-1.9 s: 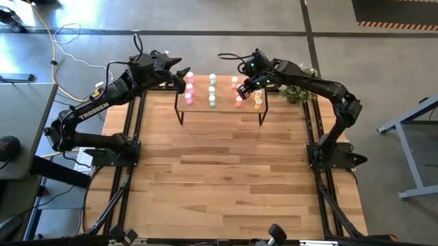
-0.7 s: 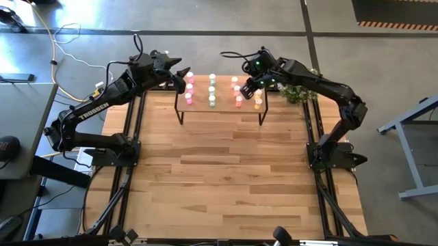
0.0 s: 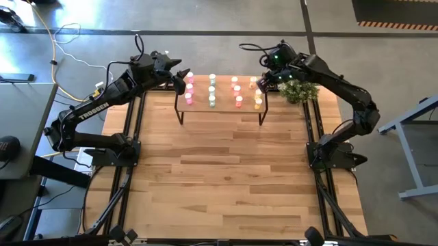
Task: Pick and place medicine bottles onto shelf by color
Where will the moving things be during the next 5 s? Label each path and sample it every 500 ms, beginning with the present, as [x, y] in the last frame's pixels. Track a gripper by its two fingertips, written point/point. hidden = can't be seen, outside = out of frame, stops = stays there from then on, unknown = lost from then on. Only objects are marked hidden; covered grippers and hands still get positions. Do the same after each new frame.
robot's right gripper: [265, 78]/[265, 78] [269, 89]/[269, 89] [267, 94]/[267, 94] [264, 98]/[264, 98] [261, 97]/[261, 97] [260, 98]/[260, 98] [259, 97]/[259, 97] [258, 96]/[258, 96] [260, 95]/[260, 95] [260, 96]/[260, 96] [259, 109]/[259, 109]

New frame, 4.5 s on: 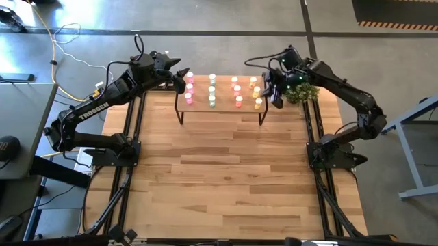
robot's left gripper: [181, 60]/[189, 68] [181, 60]/[189, 68] [181, 60]/[189, 68] [181, 60]/[189, 68] [181, 60]/[189, 68] [181, 64]/[189, 72] [179, 85]/[184, 95] [171, 107]/[173, 117] [167, 117]/[168, 127] [171, 121]/[173, 130] [173, 123]/[174, 131]
robot's right gripper: [260, 96]/[260, 96] [259, 109]/[259, 109] [259, 108]/[259, 108] [258, 107]/[258, 107] [257, 106]/[257, 106] [255, 101]/[255, 101] [243, 86]/[243, 86] [238, 76]/[238, 76] [239, 68]/[239, 68] [249, 53]/[249, 53] [256, 42]/[256, 42]

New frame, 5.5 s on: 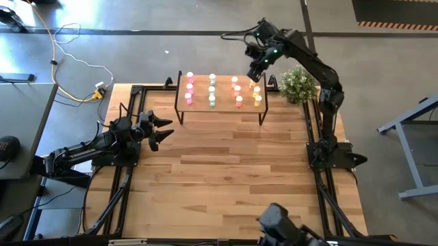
robot's right gripper: [248, 73]/[248, 73] [246, 80]/[246, 80] [249, 81]/[249, 81] [251, 81]/[251, 81] [245, 77]/[245, 77] [247, 91]/[247, 91] [266, 111]/[266, 111] [280, 129]/[280, 129] [277, 135]/[277, 135] [274, 133]/[274, 133] [273, 133]/[273, 133]

